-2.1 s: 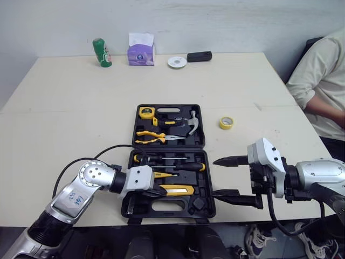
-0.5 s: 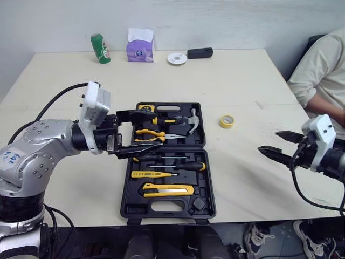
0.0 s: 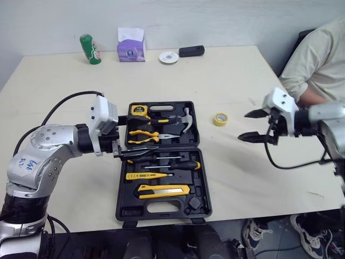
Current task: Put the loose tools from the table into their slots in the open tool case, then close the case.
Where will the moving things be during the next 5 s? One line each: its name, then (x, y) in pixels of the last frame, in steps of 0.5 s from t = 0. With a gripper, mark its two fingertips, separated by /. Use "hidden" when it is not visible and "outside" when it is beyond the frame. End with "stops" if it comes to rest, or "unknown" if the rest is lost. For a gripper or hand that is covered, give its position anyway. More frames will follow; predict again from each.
yellow tape roll: (220, 119) (220, 119) (220, 119) (216, 124) (197, 181) (197, 196) (198, 201) stops
left gripper: (151, 120)/(158, 148) (154, 125)/(161, 151) (156, 120)/(164, 148) (159, 143)/(155, 177) (162, 175)/(158, 209) (166, 183)/(159, 219) (169, 182)/(163, 217) (170, 182)/(163, 217) (169, 182)/(162, 217) (160, 171)/(156, 203) (129, 148)/(132, 164)
right gripper: (244, 116)/(237, 138) (220, 112)/(219, 133) (219, 114)/(220, 127) (218, 121)/(216, 131) (201, 181)/(197, 192) (199, 197)/(195, 208) (195, 197)/(197, 215) (191, 184)/(196, 209) (188, 200)/(189, 204) (195, 192)/(196, 196) (218, 148)/(218, 151)

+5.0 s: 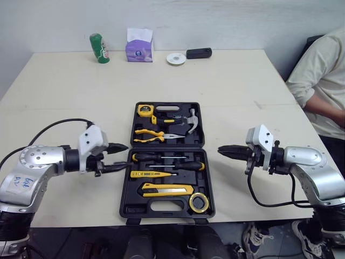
yellow tape roll: (199, 202) (197, 202) (197, 204) (197, 207) (197, 207) (197, 207) (197, 206) (199, 184) (197, 170) hidden hidden
black plastic tool case: (168, 163) (165, 163) (165, 165) (165, 167) (165, 167) (164, 167) (164, 166) (167, 138) (166, 128) (168, 143) (173, 154)
left gripper: (129, 148)/(132, 164) (128, 149)/(127, 155) (125, 151)/(125, 155) (122, 153)/(123, 158) (124, 149)/(126, 154) (129, 144)/(129, 148) (133, 139)/(132, 143) (133, 118)/(132, 123) (123, 110)/(129, 118) (87, 130)/(102, 141) (59, 148)/(76, 158)
right gripper: (218, 148)/(218, 151) (205, 146)/(204, 149) (208, 148)/(207, 151) (214, 151)/(213, 155) (210, 147)/(210, 150) (203, 141)/(203, 144) (196, 134)/(197, 138) (200, 114)/(200, 118) (206, 106)/(202, 116) (232, 136)/(227, 155) (256, 175)/(255, 199)

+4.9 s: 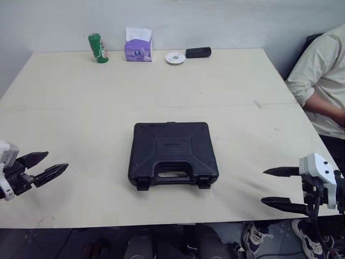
black plastic tool case: (173, 154) (173, 154) (172, 154) (172, 157) (173, 165) (174, 169) (175, 169) (174, 169) (172, 170) (170, 170) (169, 171)
left gripper: (49, 153)/(68, 164) (102, 131)/(106, 135) (135, 120)/(135, 123) (141, 128)/(140, 131) (137, 143)/(136, 147) (151, 153)/(150, 156) (194, 153)/(192, 156) (210, 154)/(209, 156) (202, 159)/(200, 161) (187, 166)/(186, 169) (173, 174)/(172, 177)
right gripper: (263, 172)/(261, 200) (230, 188)/(229, 196) (213, 187)/(213, 190) (212, 177)/(213, 180) (217, 169)/(218, 172) (221, 165)/(221, 169) (222, 169)/(222, 172) (220, 169)/(220, 172) (218, 173)/(217, 176) (215, 182)/(215, 185) (212, 190)/(212, 194)

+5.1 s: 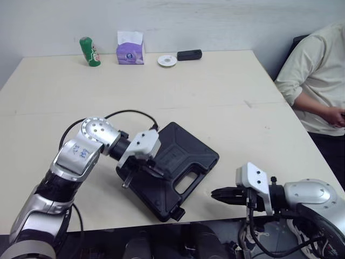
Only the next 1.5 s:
left gripper: (170, 175)/(169, 179) (170, 183)/(168, 186) (170, 190)/(168, 194) (170, 195)/(168, 198)
right gripper: (211, 192)/(211, 196) (198, 200)/(198, 204) (186, 208)/(186, 212) (178, 213)/(178, 217)

